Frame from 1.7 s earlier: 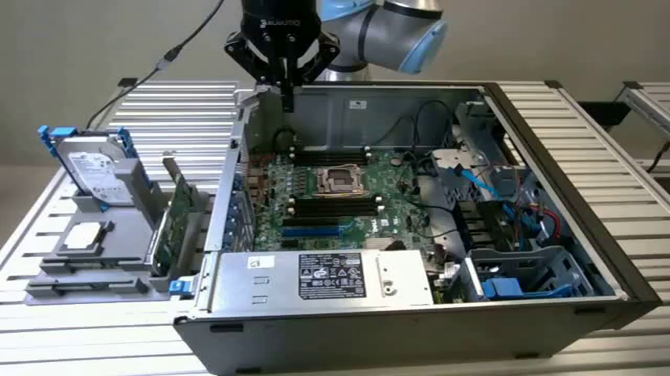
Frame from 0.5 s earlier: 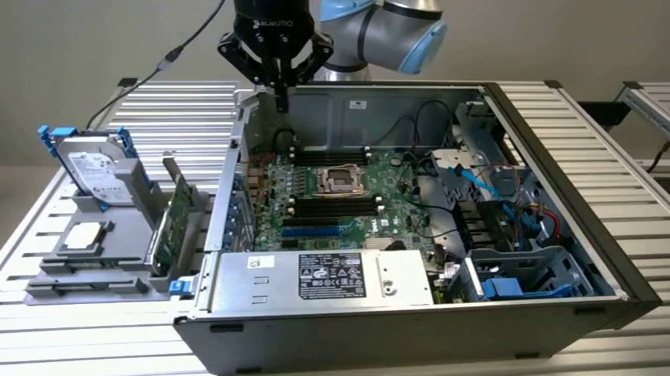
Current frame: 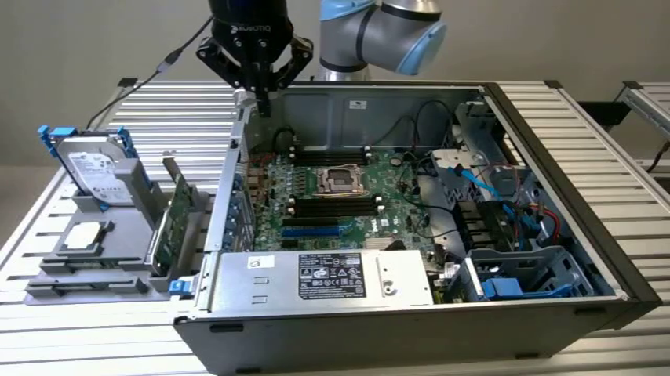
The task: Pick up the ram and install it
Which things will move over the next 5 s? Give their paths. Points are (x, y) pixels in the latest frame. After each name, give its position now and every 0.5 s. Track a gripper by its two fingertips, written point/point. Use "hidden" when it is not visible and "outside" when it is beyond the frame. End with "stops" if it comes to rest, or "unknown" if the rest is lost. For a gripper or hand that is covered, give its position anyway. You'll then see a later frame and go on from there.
gripper: (267, 113)/(266, 113) (253, 119)/(252, 119) (241, 124)/(241, 124) (228, 128)/(228, 128) (215, 132)/(215, 132) (204, 135)/(204, 135) (192, 139)/(192, 139) (176, 145)/(175, 145) (157, 151)/(157, 151) (139, 156)/(138, 156) (120, 161)/(119, 161)

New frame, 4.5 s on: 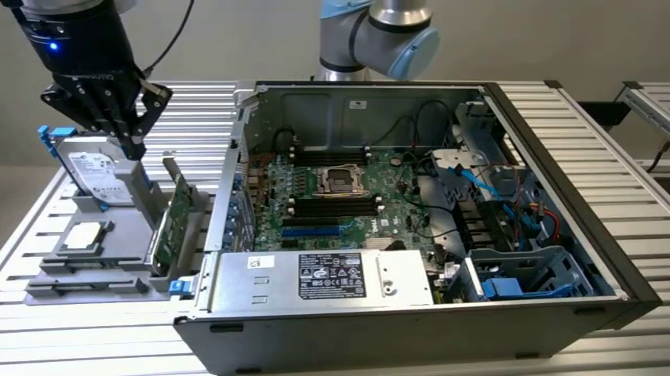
gripper: (139, 156)/(138, 156) (120, 161)/(119, 161) (102, 169)/(102, 169) (90, 179)/(90, 179) (79, 190)/(78, 190) (66, 199)/(66, 199) stops

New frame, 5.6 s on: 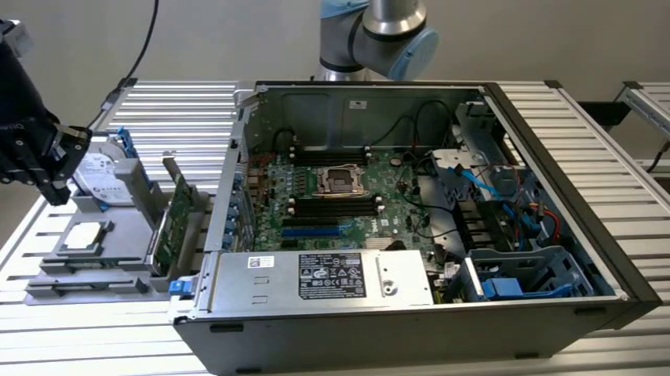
gripper: (61, 201)/(61, 201) (62, 203)/(61, 203) (62, 205)/(62, 205) (63, 206)/(62, 207) (64, 208)/(63, 208) (64, 210)/(64, 210) (65, 211)/(64, 211) (65, 212)/(65, 213) stops

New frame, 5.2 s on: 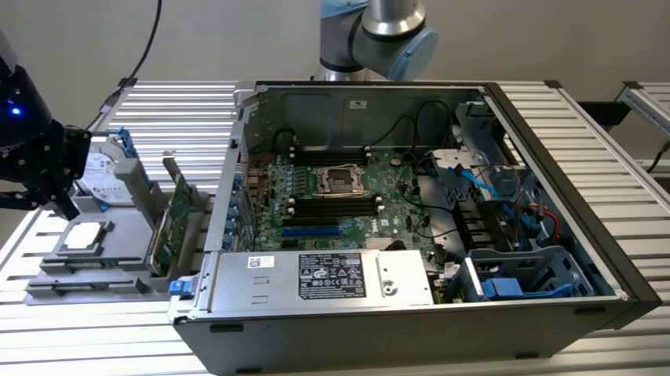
gripper: (69, 217)/(68, 218) (70, 219)/(69, 219) (71, 220)/(71, 220) (72, 221)/(72, 221) (73, 222)/(73, 222) (73, 222)/(73, 223) (75, 218)/(69, 228) (76, 220)/(65, 237) (74, 229)/(63, 246) (73, 238)/(62, 256) (74, 245)/(64, 263)

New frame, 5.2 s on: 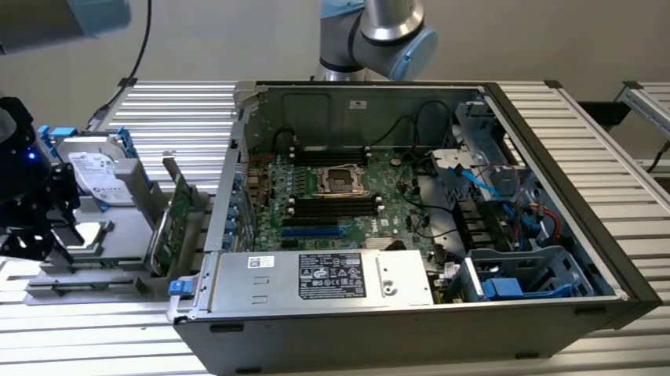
gripper: (75, 247)/(65, 265) (76, 252)/(66, 270) (78, 257)/(68, 275) (81, 260)/(72, 278) (84, 264)/(75, 282) (86, 268)/(77, 286) (86, 273)/(78, 290) (87, 277)/(79, 294) (89, 280)/(81, 298) (92, 282)/(85, 300) (94, 282)/(86, 300)

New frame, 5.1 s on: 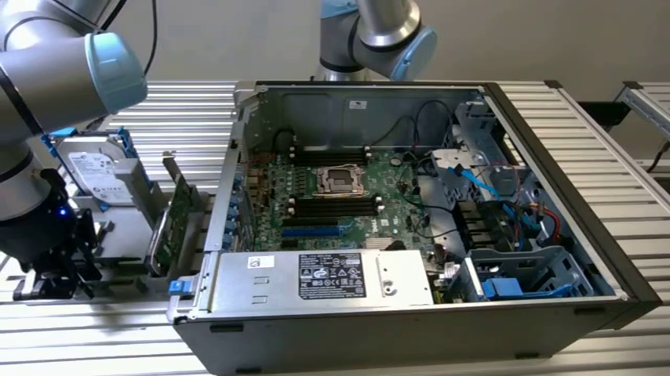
green RAM stick: (86, 286) (86, 286) (86, 286) (86, 286) (85, 286) (85, 285) (84, 284) (83, 283) (79, 280) (72, 274) (65, 268)
gripper: (94, 283)/(86, 300) (93, 283)/(85, 300) (93, 283)/(85, 300) (92, 286)/(86, 297) (91, 289)/(88, 294) (90, 290)/(89, 293) (90, 290)/(89, 293) (89, 289)/(88, 292) (85, 285)/(83, 288) (78, 279)/(77, 281) (72, 272)/(70, 275)

